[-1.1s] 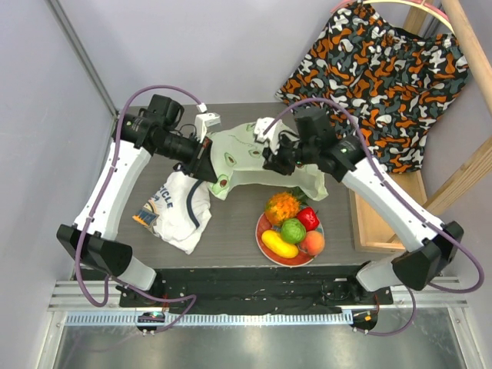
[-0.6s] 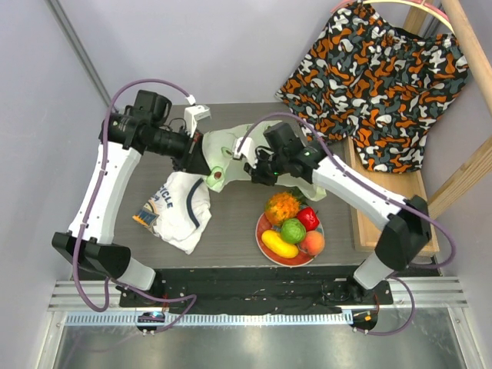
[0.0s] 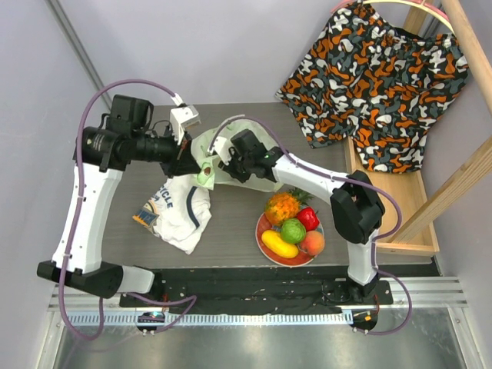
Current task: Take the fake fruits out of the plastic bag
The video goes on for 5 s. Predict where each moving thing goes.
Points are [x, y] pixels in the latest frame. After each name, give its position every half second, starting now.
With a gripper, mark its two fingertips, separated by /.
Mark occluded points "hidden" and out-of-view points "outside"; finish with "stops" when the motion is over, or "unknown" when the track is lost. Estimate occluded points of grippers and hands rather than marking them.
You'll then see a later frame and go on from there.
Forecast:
light green avocado-print plastic bag: [238, 155] [220, 179] [206, 215] [200, 219] [199, 214] [205, 193] [218, 134] [219, 144] [220, 137] [226, 148] [226, 148]
yellow-green mango: hidden hidden [230, 204] [229, 205] hidden [231, 193] [234, 181] [249, 202] [254, 200] hidden [301, 226]
robot's left gripper: [201, 169]/[202, 169] [193, 166]/[193, 166] [181, 197]/[181, 197] [148, 213]/[148, 213] [151, 212]/[151, 212] [164, 212]/[164, 212] [184, 132]/[184, 132] [190, 120]/[190, 120] [190, 103]/[197, 104] [165, 111]/[186, 116] [155, 119]/[174, 121]
robot's right gripper: [233, 175]/[235, 170] [231, 207]/[233, 197] [219, 208]/[220, 197] [209, 216]/[210, 197] [220, 210]/[224, 188] [220, 191]/[224, 174] [229, 191]/[231, 174] [245, 210]/[248, 194] [257, 213]/[255, 195] [307, 258]/[298, 239] [297, 236]/[299, 215]

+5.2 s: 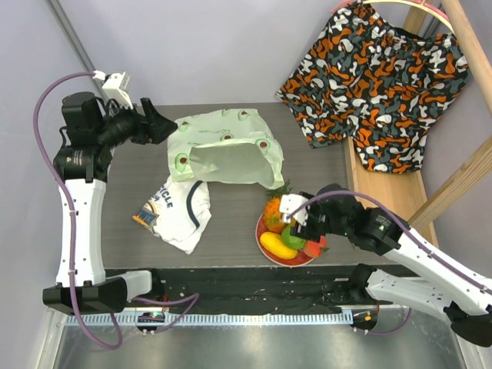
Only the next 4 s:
yellow-green mango: [301, 226] [304, 214] [306, 216] stops
robot's left gripper: [158, 121]/[176, 123] [156, 121]/[174, 122] [155, 124]/[172, 125] [154, 125]/[172, 127] [155, 127]/[172, 129] [157, 126]/[173, 128] [160, 132]/[175, 134] [140, 168]/[168, 172] [138, 188]/[161, 177]
robot's right gripper: [298, 227]/[303, 207] [301, 209]/[313, 196] [295, 214]/[309, 205] [293, 216]/[307, 207] [289, 219]/[309, 207] [288, 216]/[308, 203] [286, 193]/[307, 179] [319, 143]/[349, 140] [322, 145]/[352, 142]

